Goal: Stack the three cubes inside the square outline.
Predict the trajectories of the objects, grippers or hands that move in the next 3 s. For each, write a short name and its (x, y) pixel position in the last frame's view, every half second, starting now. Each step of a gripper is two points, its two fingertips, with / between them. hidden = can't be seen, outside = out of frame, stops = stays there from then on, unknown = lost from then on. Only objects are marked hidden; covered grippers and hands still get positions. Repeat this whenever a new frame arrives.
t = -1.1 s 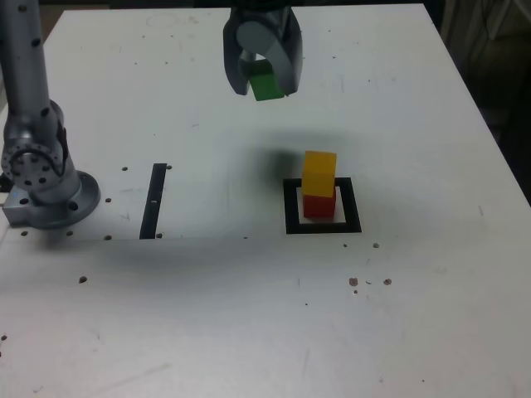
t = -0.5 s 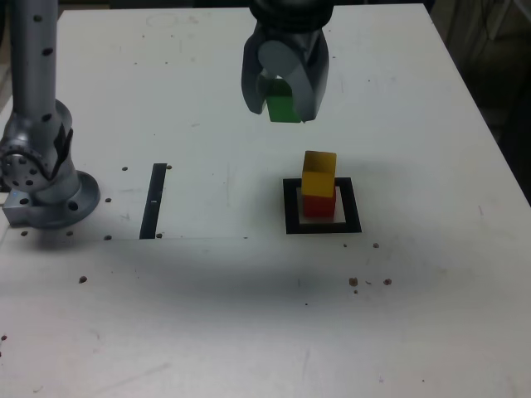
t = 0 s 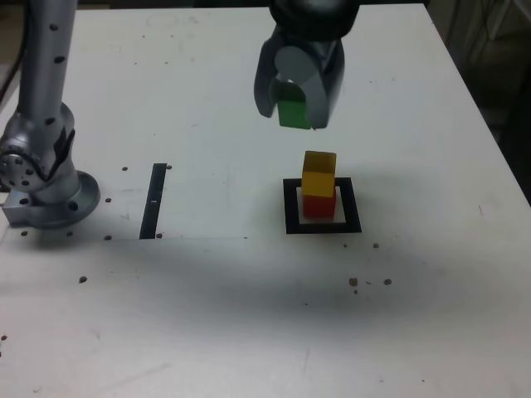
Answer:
green cube: (296, 105) (309, 127) (315, 140) (321, 153) stops
gripper: (309, 122)/(285, 112) (320, 144)/(296, 134) (324, 159)/(299, 148) (371, 182)/(298, 150) (371, 166)/(296, 136) (333, 121)/(255, 102) (254, 126)/(179, 108)

